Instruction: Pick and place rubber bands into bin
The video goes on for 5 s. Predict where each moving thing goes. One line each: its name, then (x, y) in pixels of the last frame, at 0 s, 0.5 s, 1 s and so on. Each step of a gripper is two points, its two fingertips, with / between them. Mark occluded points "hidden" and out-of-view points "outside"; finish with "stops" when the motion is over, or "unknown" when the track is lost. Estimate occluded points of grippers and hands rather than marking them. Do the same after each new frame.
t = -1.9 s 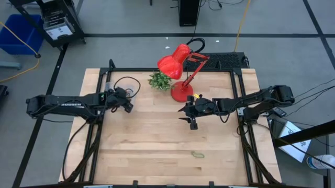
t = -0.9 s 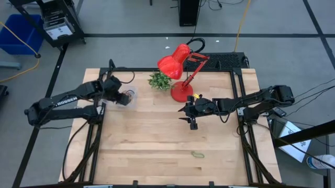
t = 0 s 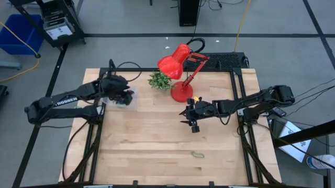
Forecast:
light green rubber band: (198, 155) (198, 155) (198, 155) (198, 155) hidden hidden hidden hidden hidden hidden (189, 118)
robot's left gripper: (130, 88)/(134, 92) (143, 95)/(145, 101) (145, 101)/(146, 108) stops
robot's right gripper: (179, 121)/(178, 114) (179, 122)/(179, 115) (181, 126)/(179, 120) (189, 137)/(187, 131) (192, 151)/(190, 145) (192, 156)/(190, 149) (193, 155)/(192, 149) (193, 156)/(193, 149) (193, 156)/(192, 151) (192, 149)/(192, 149) (188, 121)/(188, 121)

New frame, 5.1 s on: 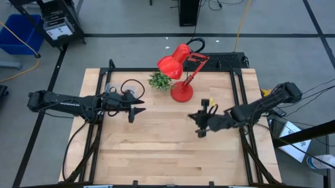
light green rubber band: (189, 118) (185, 112) (177, 114) (175, 115) (175, 115) (175, 115) (175, 115) (175, 115) (176, 115) (166, 106) (152, 92)
robot's left gripper: (145, 103)/(146, 109) (144, 99)/(146, 105) (154, 106)/(154, 113) (167, 113)/(167, 120) (177, 115)/(176, 122) (177, 113)/(176, 119) (177, 115)/(177, 117) (176, 116)/(176, 116) (176, 116)/(176, 116) (170, 109)/(170, 109) (137, 91)/(137, 92)
robot's right gripper: (189, 115)/(189, 115) (184, 108)/(184, 108) (176, 110)/(176, 110) (173, 112)/(173, 112) (173, 112)/(173, 112) (173, 112)/(173, 112) (173, 112)/(173, 112) (173, 112)/(173, 111) (174, 114)/(174, 109) (178, 106)/(180, 98) (181, 107)/(183, 99)

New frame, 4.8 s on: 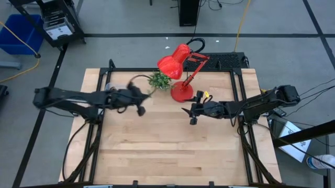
light green rubber band: (152, 92) hidden hidden hidden hidden (129, 94) stops
robot's left gripper: (151, 96)/(151, 96) (126, 91)/(126, 91) (124, 93)/(125, 93) (127, 93)/(128, 93) (125, 92)/(130, 95) (128, 84)/(134, 89) (128, 92)/(130, 100) (127, 95)/(128, 102) (128, 96)/(130, 103) stops
robot's right gripper: (181, 107)/(183, 99) (181, 107)/(183, 100) (181, 107)/(183, 100) (181, 107)/(183, 100) (181, 107)/(183, 100) (192, 104)/(194, 97) (207, 102)/(209, 96) (211, 104)/(213, 97) stops

